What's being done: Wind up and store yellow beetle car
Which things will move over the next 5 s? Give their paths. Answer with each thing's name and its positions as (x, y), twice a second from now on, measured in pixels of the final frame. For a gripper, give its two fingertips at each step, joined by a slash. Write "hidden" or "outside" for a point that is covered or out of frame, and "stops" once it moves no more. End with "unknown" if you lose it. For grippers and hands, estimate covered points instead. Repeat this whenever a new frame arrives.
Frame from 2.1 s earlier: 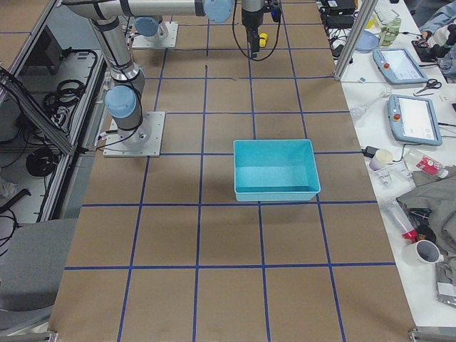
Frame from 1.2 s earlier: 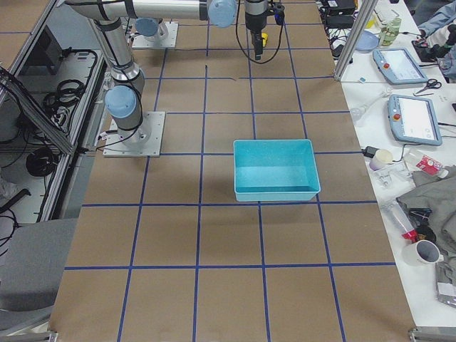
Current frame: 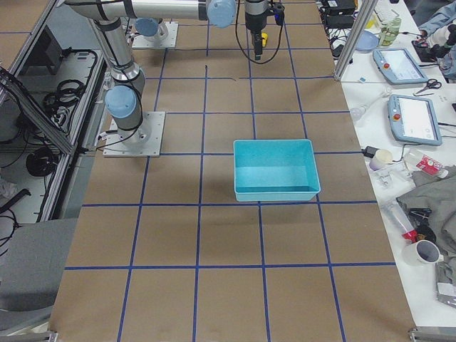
robot's left gripper: outside outside outside outside/(243, 1) (246, 0)/(254, 7) (247, 13)/(260, 18) (250, 26)/(264, 30) (253, 35)/(267, 39) (256, 38)/(270, 41) (258, 38)/(271, 40) (261, 42)/(268, 43)

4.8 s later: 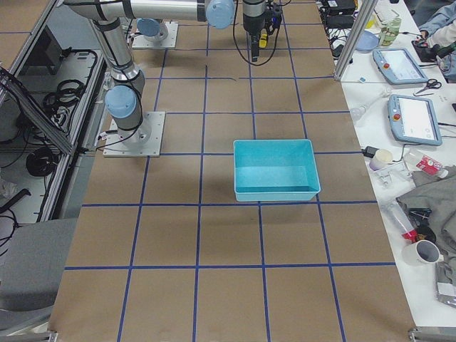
robot's left gripper: (261, 41)/(268, 42) (263, 43)/(270, 43) (261, 47)/(268, 47) (260, 49)/(267, 49) (259, 50)/(266, 50) (260, 47)/(266, 47) (259, 44)/(266, 44) (259, 42)/(265, 42) (258, 40)/(265, 40) (259, 38)/(265, 38) (258, 34)/(272, 34)

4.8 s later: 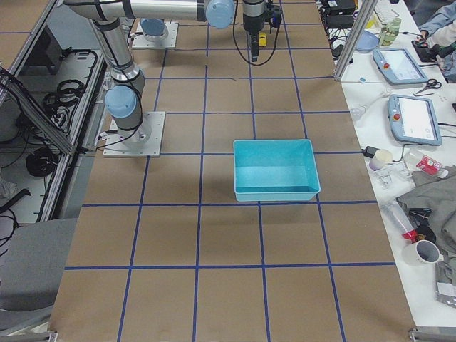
yellow beetle toy car: (262, 40) (263, 62) (265, 93) (268, 129) (269, 140) stops
robot's left gripper: (259, 35)/(270, 35) (260, 31)/(274, 31) (264, 13)/(275, 16) outside outside outside outside outside outside stops
robot's right gripper: (253, 47)/(255, 61) (253, 47)/(255, 61) (253, 47)/(255, 61) (254, 47)/(255, 62) (255, 48)/(256, 63) (260, 50)/(258, 65) (277, 70)/(265, 82) (279, 106)/(262, 112) (275, 124)/(257, 124) (276, 133)/(257, 134) (279, 136)/(261, 137)

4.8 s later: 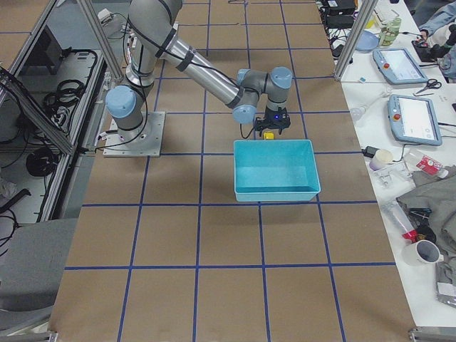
yellow beetle toy car: (269, 140) (270, 139) (272, 139) (274, 132) (277, 130) (279, 143) (275, 157) (272, 170) (271, 174) stops
robot's right gripper: (279, 135)/(261, 136) (279, 137)/(263, 138) (275, 138)/(266, 139) (279, 130)/(270, 131) (282, 118)/(272, 119) (284, 140)/(274, 141) (282, 156)/(272, 157) (278, 163)/(268, 164) (285, 161)/(264, 162) (284, 119)/(262, 123) (264, 85)/(249, 95)

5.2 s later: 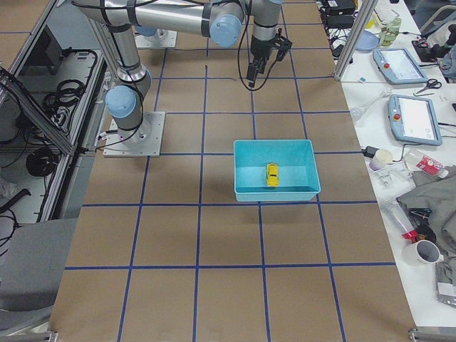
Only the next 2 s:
robot's right gripper: (261, 75)/(251, 87) (256, 47)/(254, 60) (254, 37)/(254, 50) (259, 36)/(260, 50) (259, 36)/(261, 50)

